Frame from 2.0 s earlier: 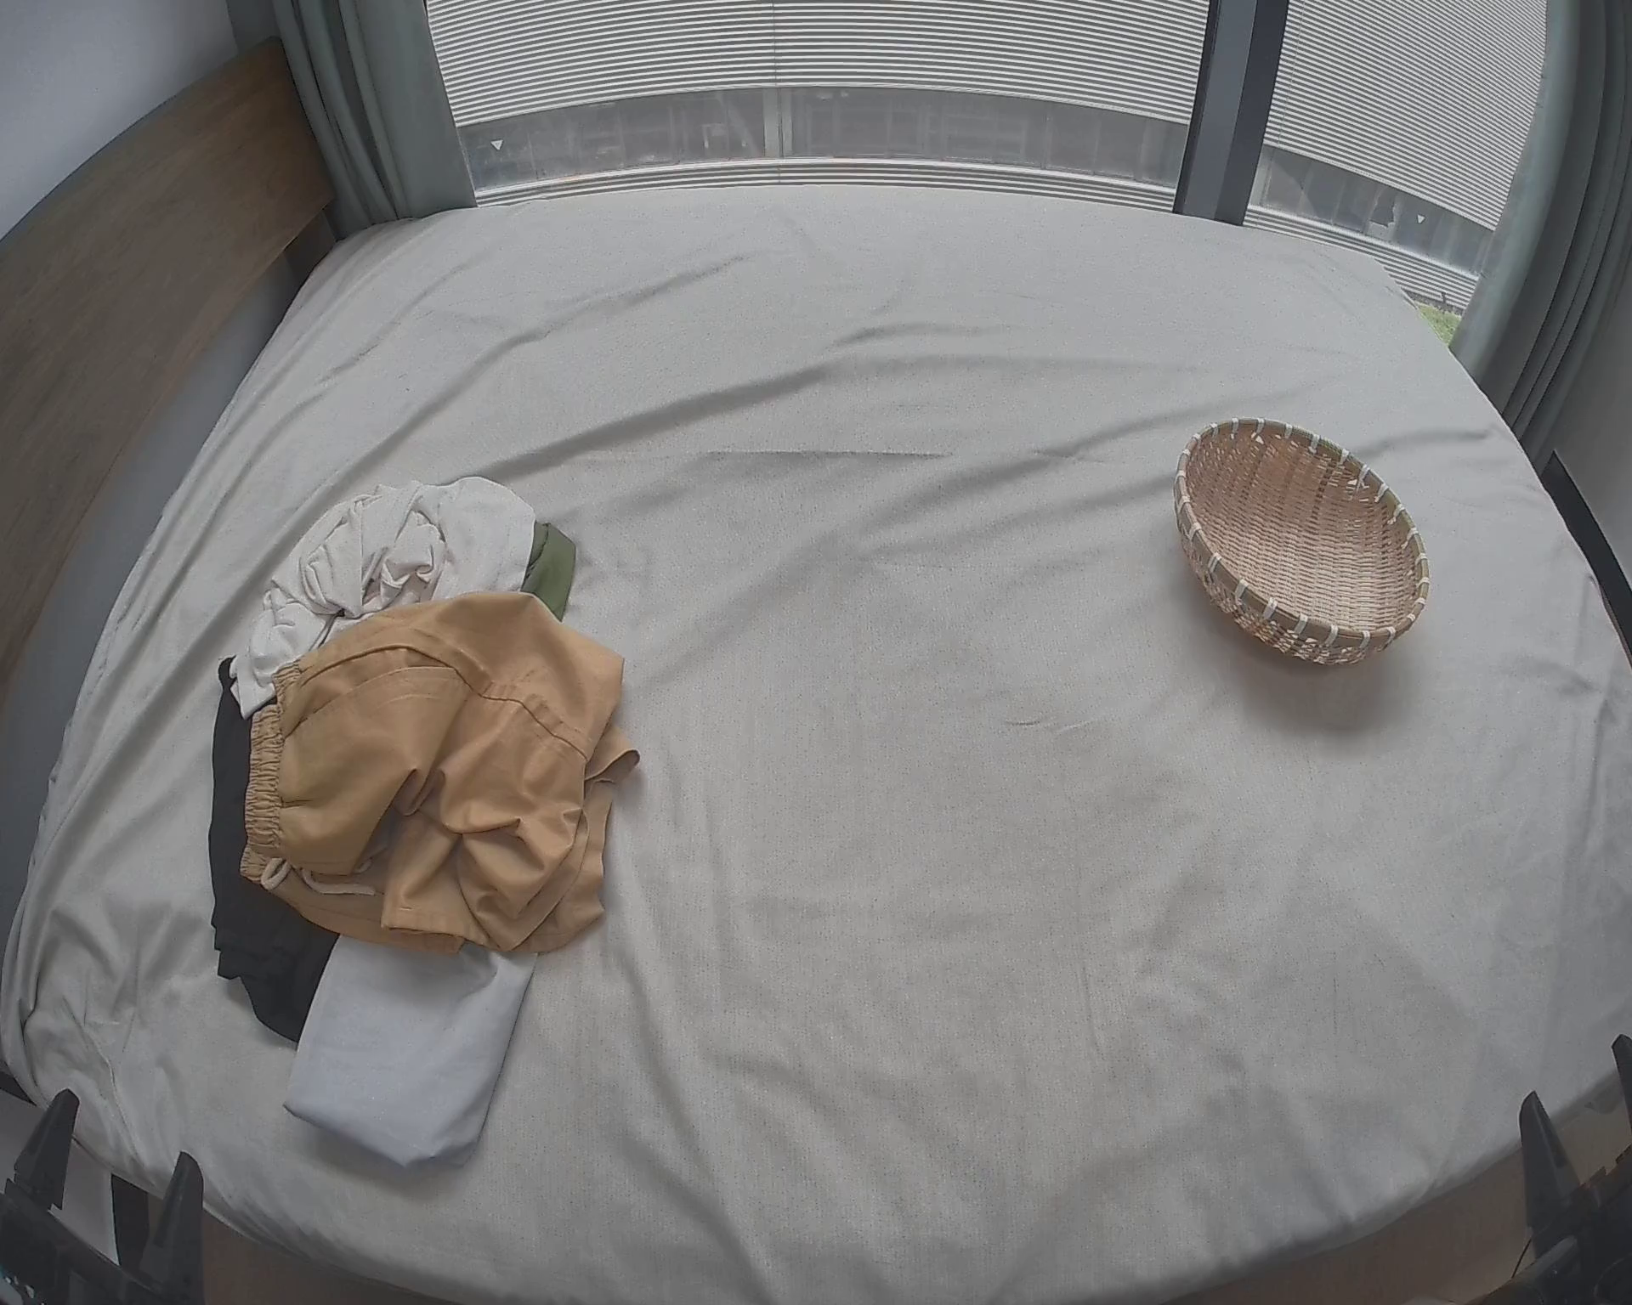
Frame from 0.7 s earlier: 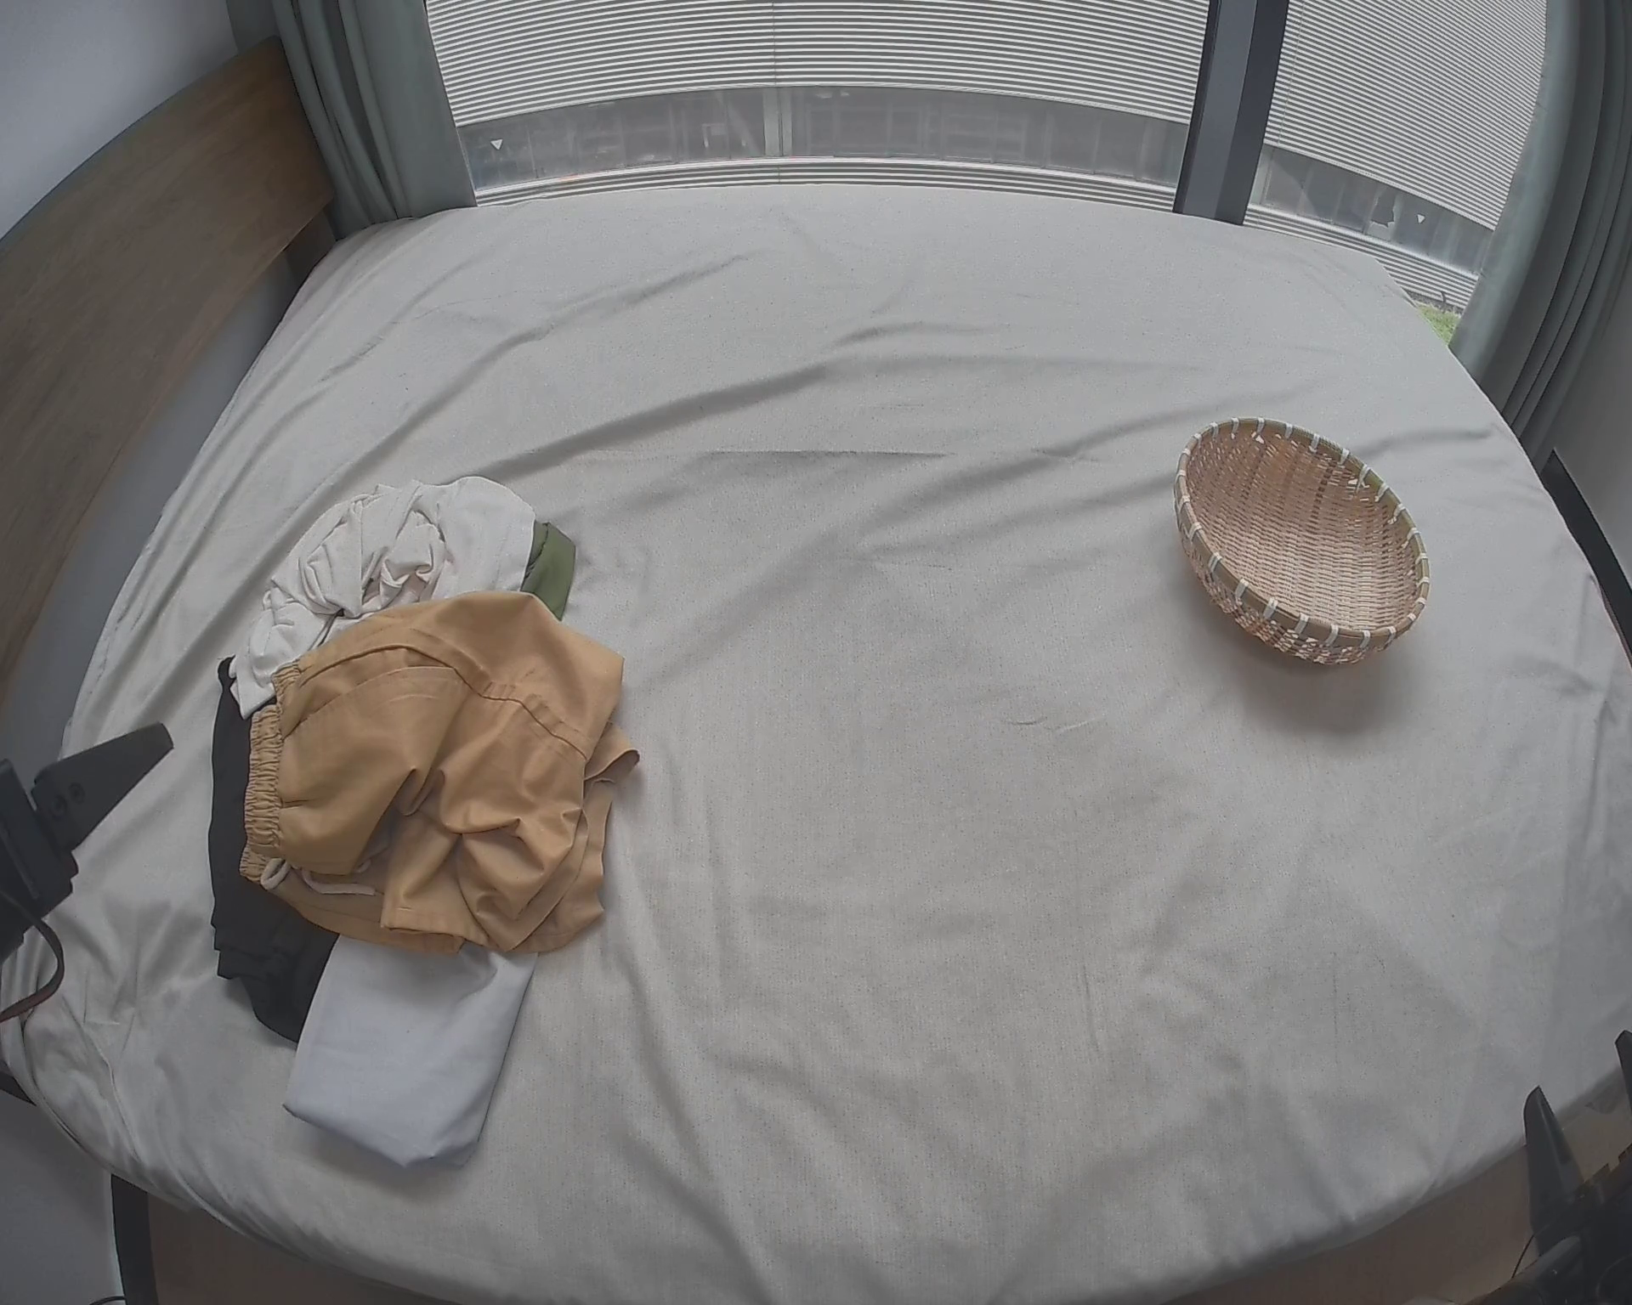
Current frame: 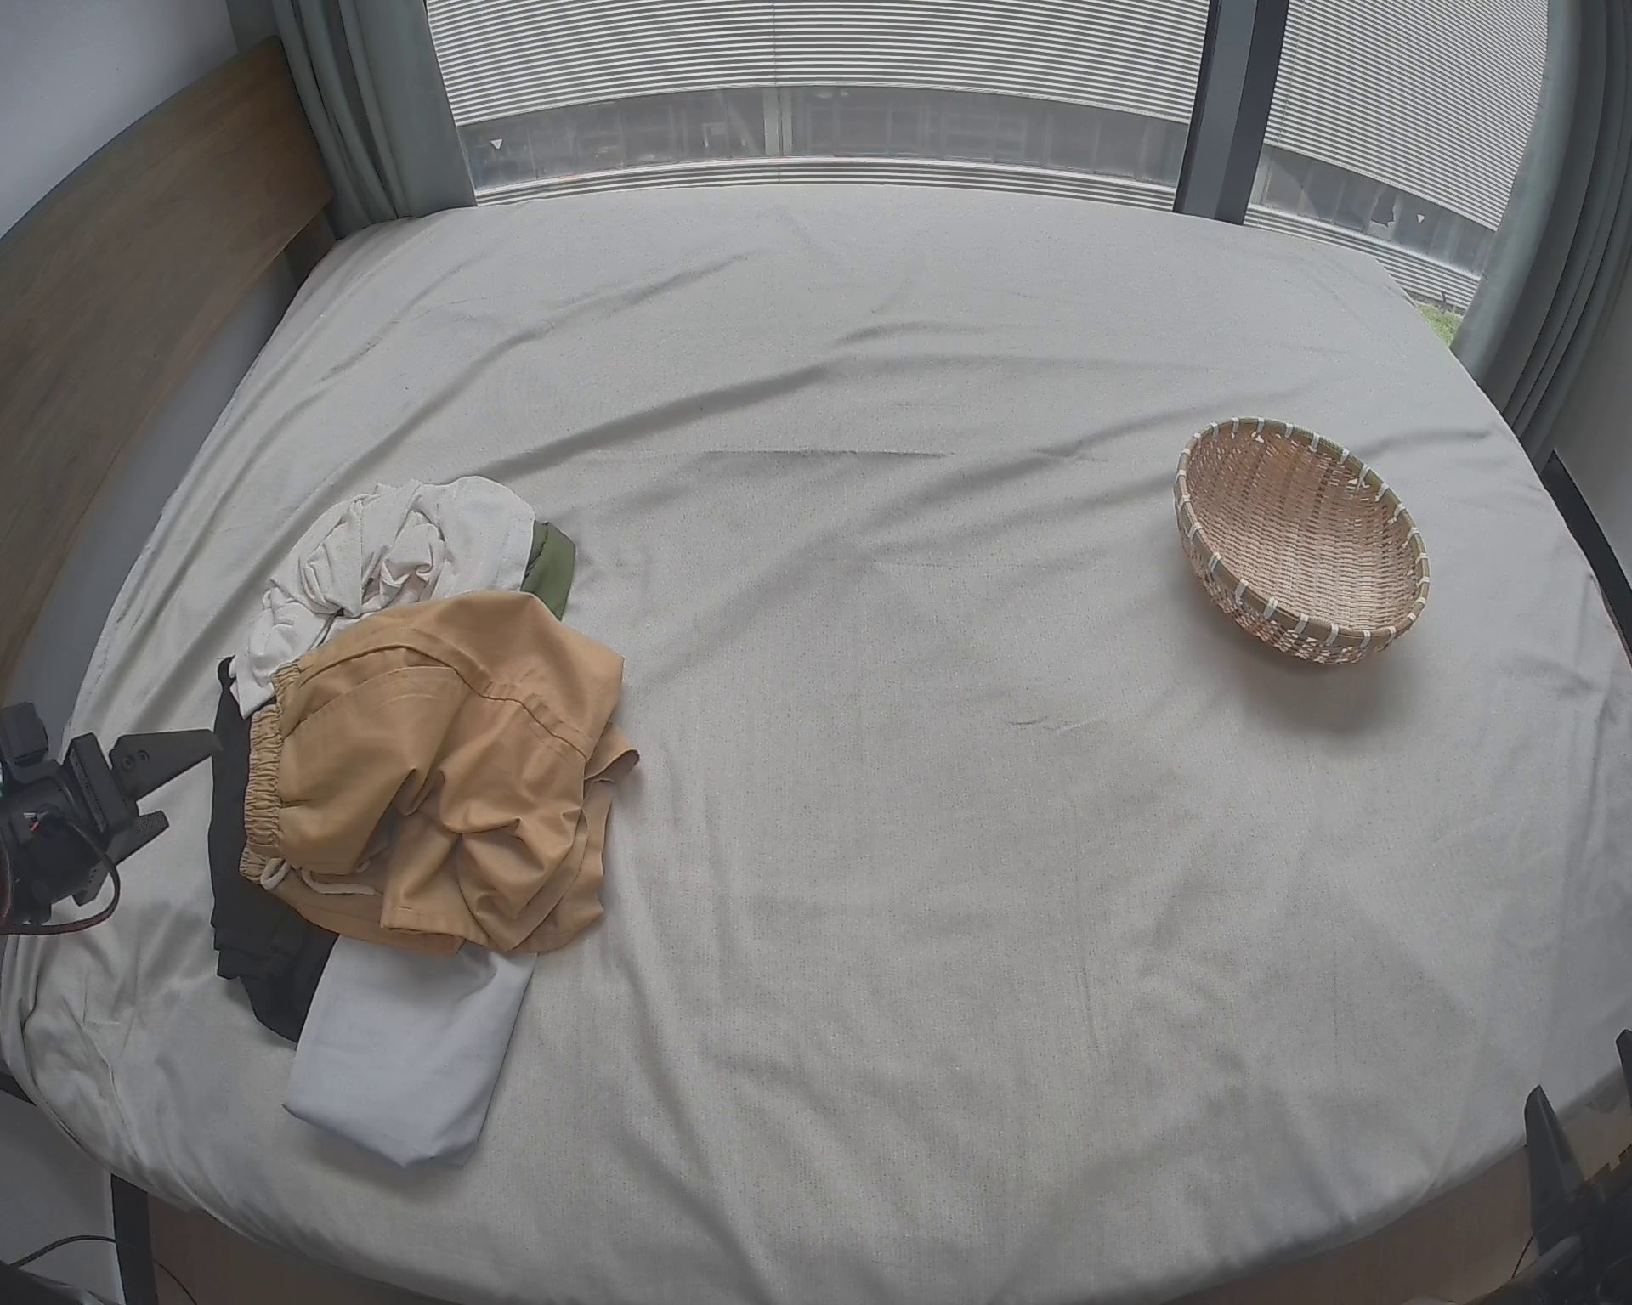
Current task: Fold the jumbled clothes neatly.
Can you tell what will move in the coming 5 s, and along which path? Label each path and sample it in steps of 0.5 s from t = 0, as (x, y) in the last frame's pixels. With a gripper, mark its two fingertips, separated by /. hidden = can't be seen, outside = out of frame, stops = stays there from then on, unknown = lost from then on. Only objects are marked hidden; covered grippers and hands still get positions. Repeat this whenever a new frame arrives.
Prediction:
tan drawstring shorts: (439, 772) (439, 772) (439, 772) (439, 772) (441, 771) (445, 770) (447, 771) (448, 770) (454, 749) (509, 735) (616, 770)
robot's left gripper: (167, 810)/(215, 739) (225, 784)/(272, 720) (257, 741)/(298, 667) (239, 744)/(285, 684) (304, 767)/(350, 701) (295, 681)/(328, 599) (330, 702)/(371, 637) (356, 676)/(358, 672) (369, 534)/(370, 529) (510, 554)/(513, 556) (770, 640)/(777, 644)

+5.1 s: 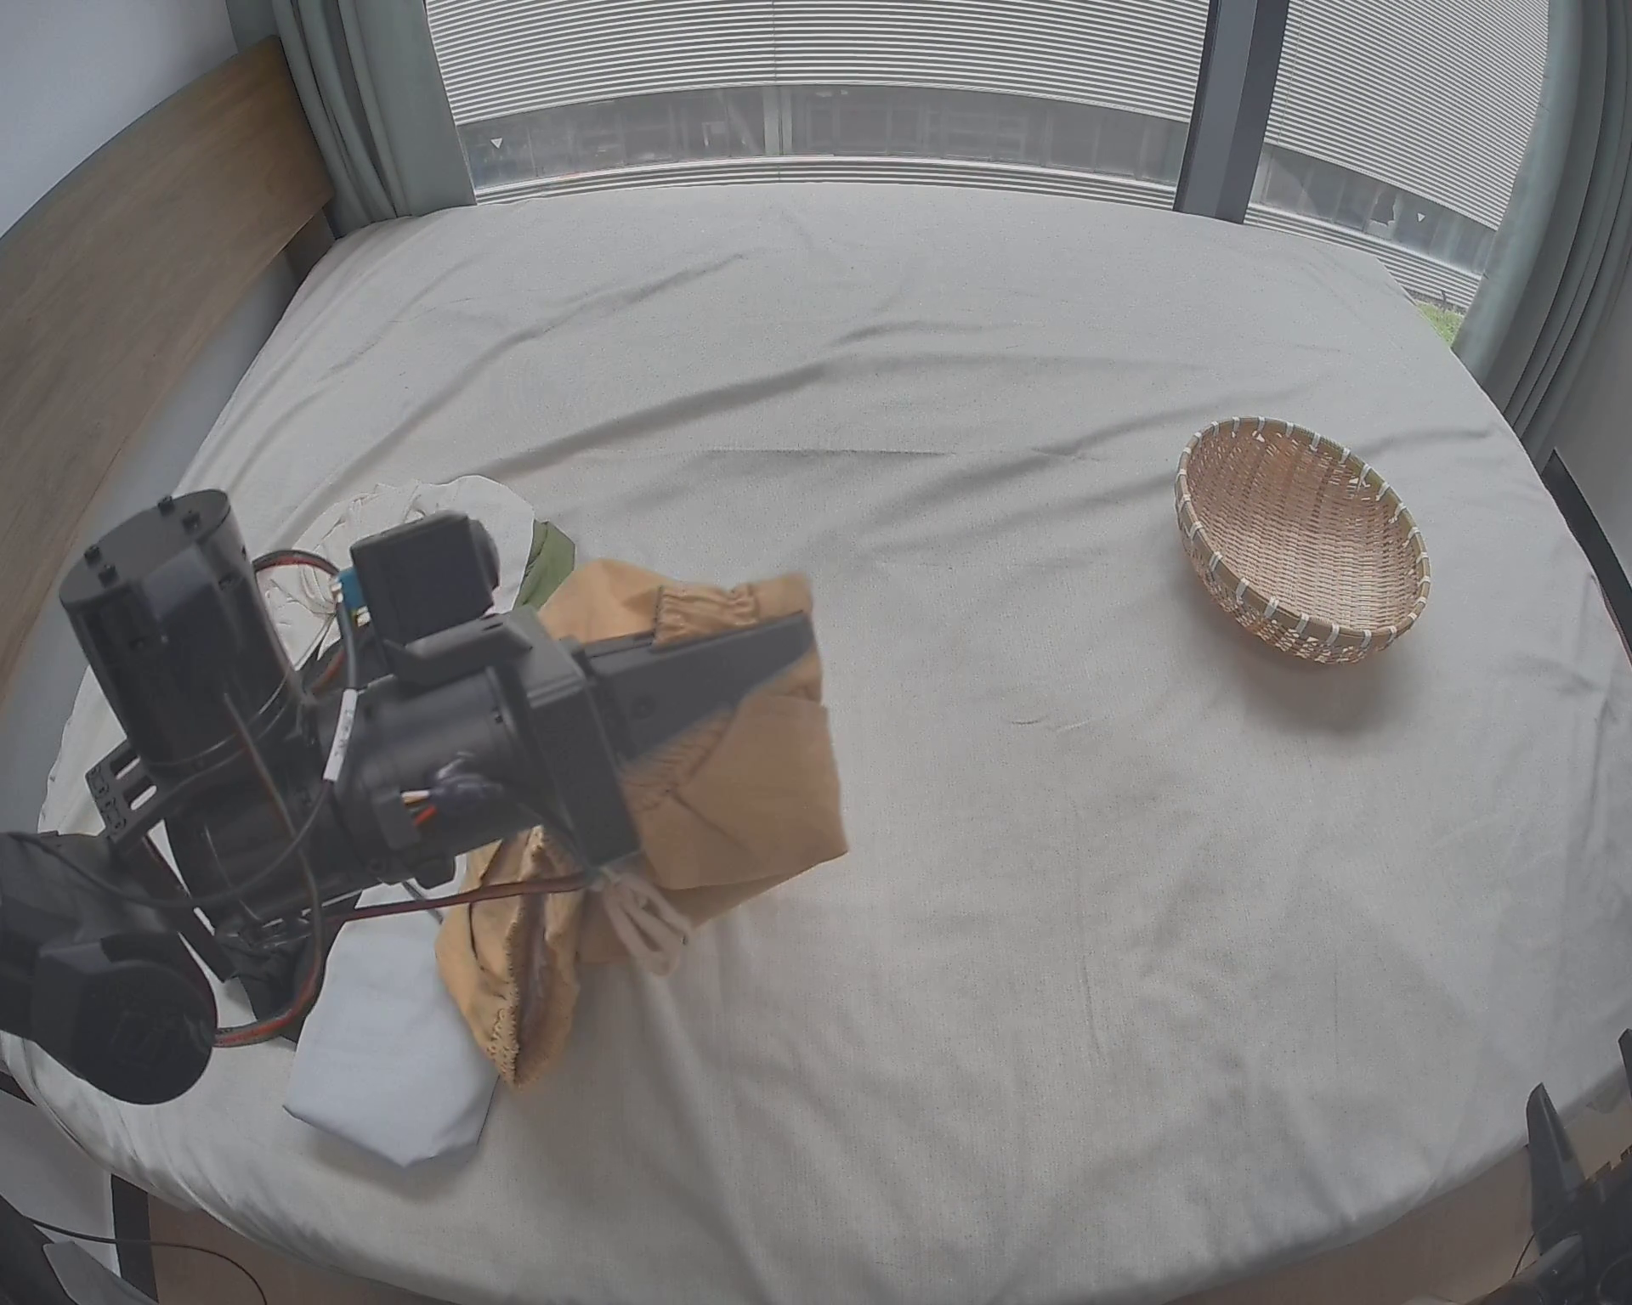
tan drawstring shorts: (637, 777) (880, 714) (829, 790) (831, 760) (838, 761) (844, 760) (835, 753) (822, 745) stops
robot's left gripper: (823, 604)/(831, 606) (856, 363)/(861, 355) (821, 467)/(827, 465) (832, 410)/(839, 407) (837, 423)/(843, 420) (848, 414)/(854, 411) (844, 398)/(850, 395) (795, 366)/(802, 363) (794, 369)/(800, 366) (790, 367)/(797, 365) (775, 358)/(782, 356)
robot's right gripper: (1547, 1079)/(1630, 1028) (1546, 1080)/(1629, 1028) (1547, 1080)/(1630, 1028) (1560, 1066)/outside (1596, 987)/outside (1423, 901)/(1443, 908) (1139, 852)/(1201, 900) (1034, 918)/(1112, 957) (991, 935)/(1073, 970) (968, 904)/(1049, 936) (1007, 879)/(1012, 881)

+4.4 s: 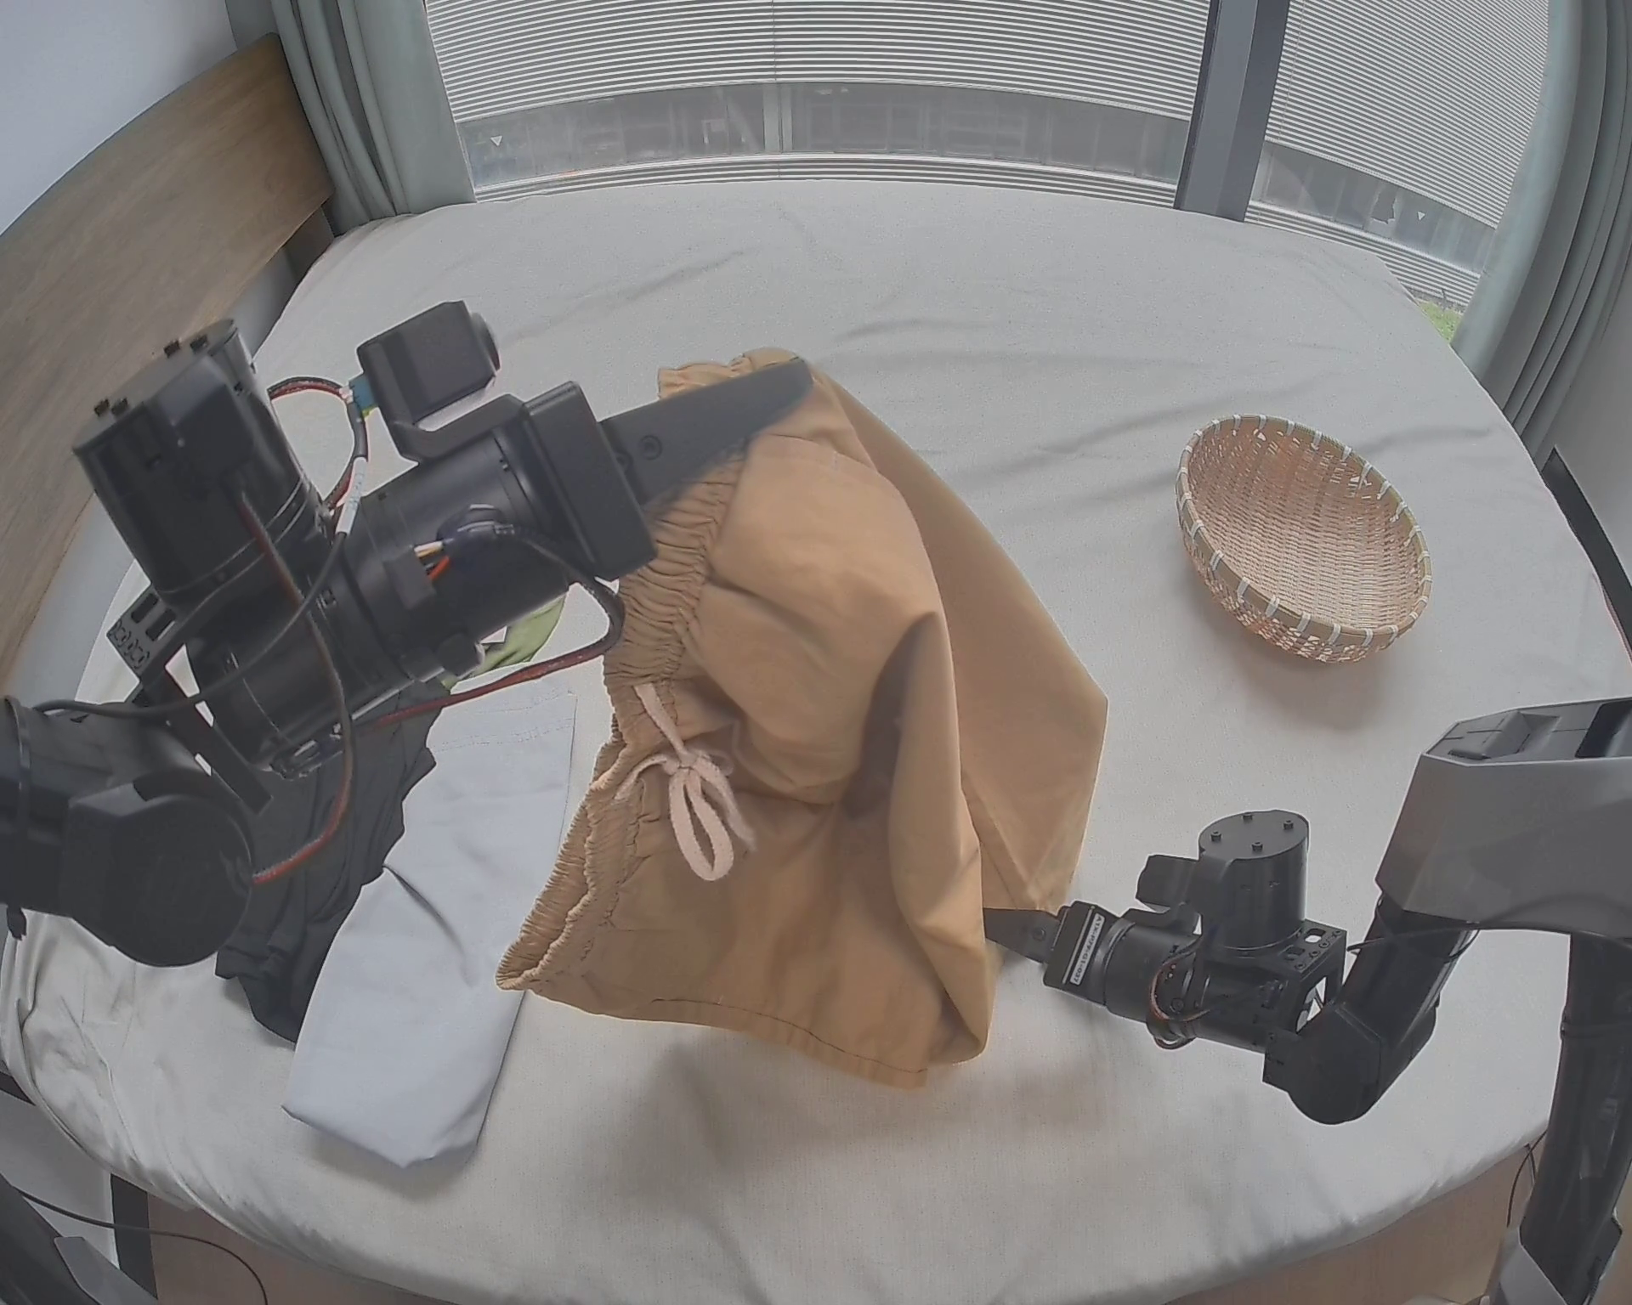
tan drawstring shorts: (816, 739) (814, 739) (811, 739) (865, 739) (918, 752) (931, 760) (887, 828) (872, 846) (859, 849) stops
robot's left gripper: (792, 369)/(799, 366) (775, 358)/(781, 355) (764, 360)/(771, 358) (753, 343)/(759, 339) (700, 499)/(706, 498) (598, 615)/(602, 614) (604, 677)/(609, 675) (609, 689)/(613, 688) (611, 680)/(615, 679) (610, 665)/(614, 664) (611, 660)/(615, 659)
robot's right gripper: (969, 905)/(1050, 941) (1001, 881)/(1017, 886) (1067, 857)/(1071, 859) (1259, 727)/(1261, 729) (1380, 598)/(1380, 602) (1368, 617)/(1370, 620) (1259, 734)/(1261, 736) (1187, 778)/(1230, 802) (1146, 810)/(1198, 833) (1126, 851)/(1185, 879) (1112, 829)/(1167, 865)

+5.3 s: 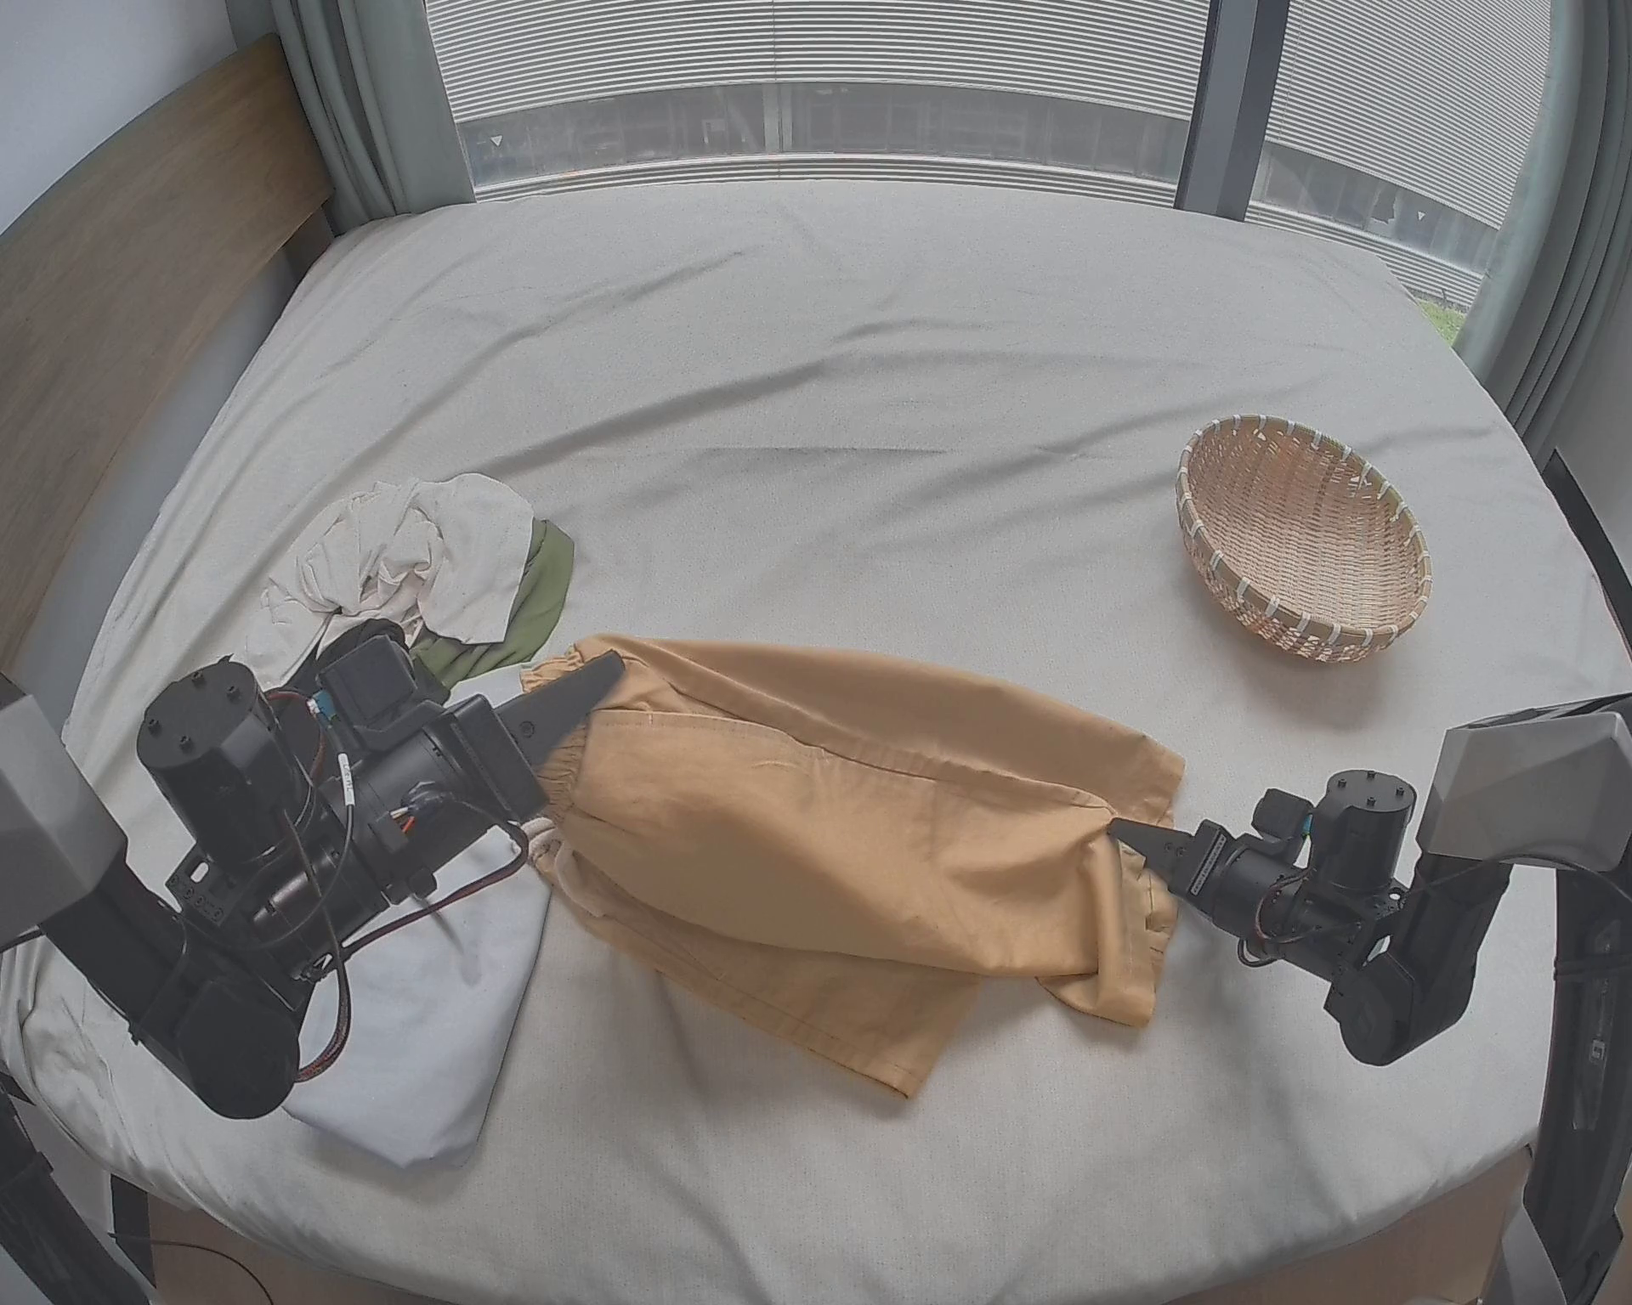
robot's right gripper: (1122, 819)/(1143, 836) (1149, 824)/(1151, 826) (1192, 808)/(1194, 810) (1140, 798)/(1186, 843) (1127, 792)/(1174, 836) (1123, 781)/(1171, 824) (1090, 810)/(1141, 849) (1064, 793)/(1105, 847) (1096, 732)/(1128, 793) (1124, 738)/(1152, 799) (1096, 724)/(1123, 781)

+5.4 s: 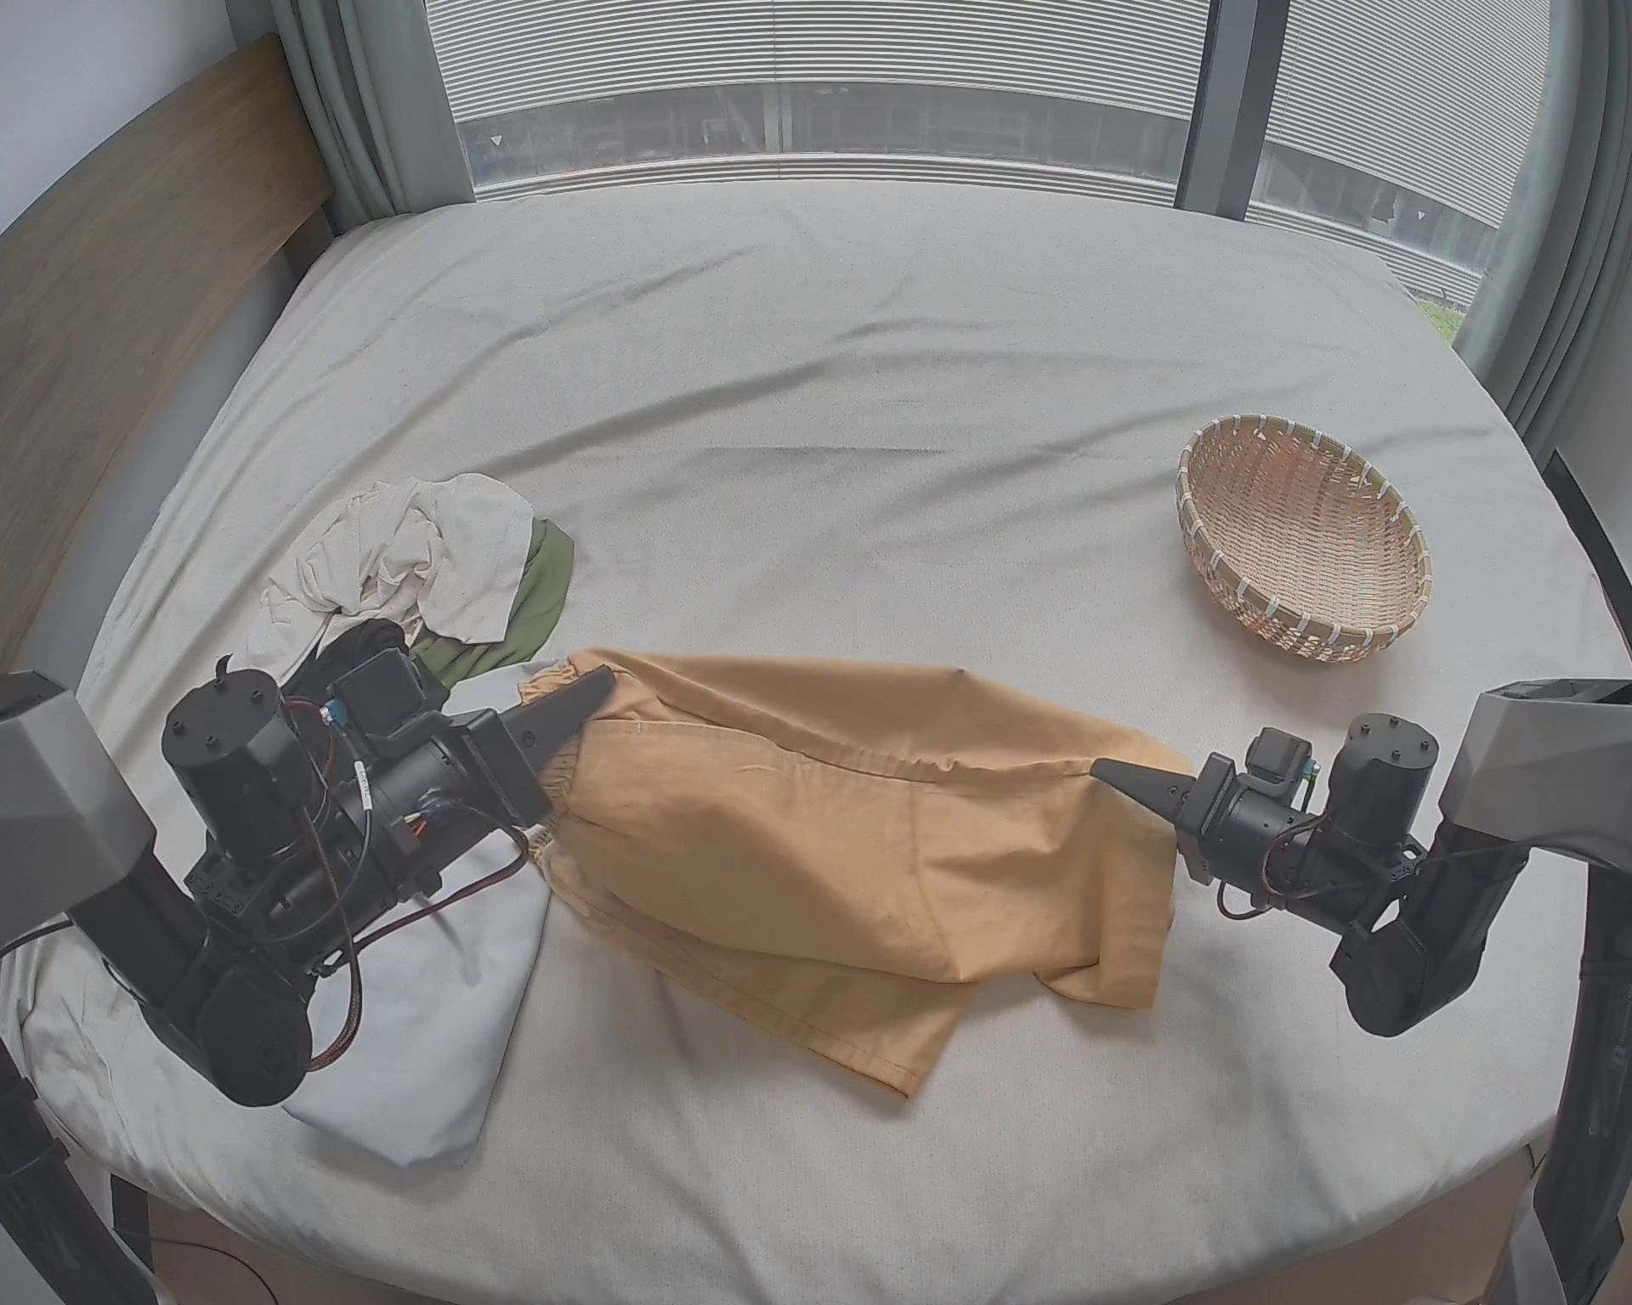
tan drawstring shorts: (857, 841) (872, 813) (889, 818) (906, 824) (904, 846) (868, 840) (857, 814) (853, 780) (849, 747) (815, 772) (778, 800)
robot's left gripper: (602, 676)/(607, 675) (645, 612)/(650, 610) (554, 620)/(556, 620) (451, 613)/(449, 612) (367, 729)/(364, 730) (289, 684)/(285, 683) (315, 634)/(312, 631) (457, 492)/(459, 488) (545, 478)/(548, 474) (549, 504)/(552, 500) (521, 545)/(573, 489)
robot's right gripper: (1105, 764)/(1109, 773) (1176, 716)/(1177, 719) (1336, 693)/(1335, 695) (1501, 713)/(1497, 714) outside (1588, 659)/(1585, 661) (1542, 642)/(1540, 644) (1387, 539)/(1387, 542) (1280, 510)/(1282, 513) (1217, 508)/(1220, 510) (1171, 475)/(1219, 519)

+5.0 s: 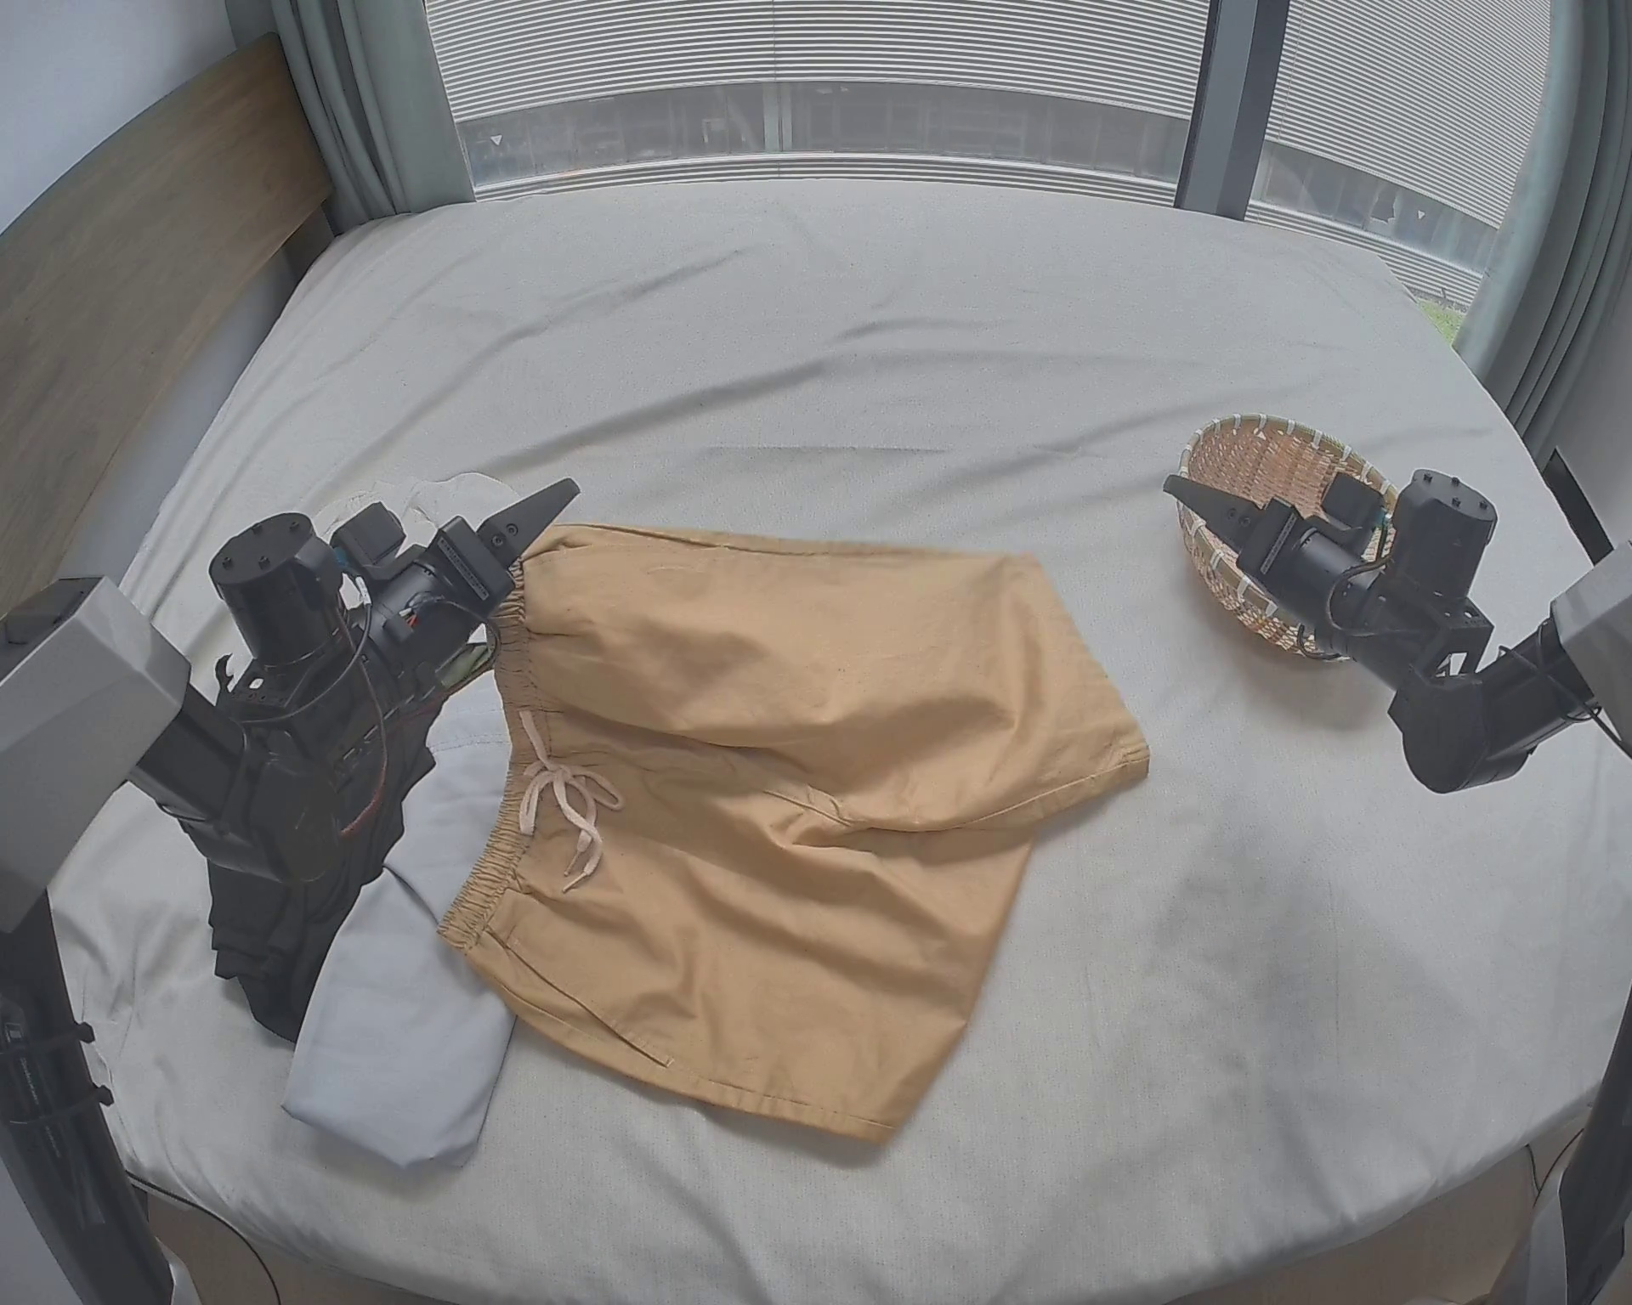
tan drawstring shorts: (778, 800) (779, 808) (780, 815) (780, 818) (780, 818) (781, 821) (783, 826) stops
robot's left gripper: (521, 545)/(573, 489) (473, 614)/(535, 552) (435, 771)/(496, 728) (452, 844)/(511, 832) (456, 849)/(516, 839) (455, 859)/(515, 849) (450, 860)/(509, 849) (452, 860)/(512, 850) (451, 863)/(511, 852) (448, 875)/(508, 864) (446, 878)/(506, 867)
robot's right gripper: (1171, 475)/(1219, 519) (1132, 652)/(1188, 685) (1083, 796)/(1147, 813) (998, 862)/(1074, 873) (964, 860)/(1031, 871) (1017, 897)/(1021, 898) (1076, 918)/(1081, 919) (1022, 874)/(1099, 886) (980, 856)/(1049, 871) (1028, 883)/(1032, 884) (1048, 897)/(1052, 898)

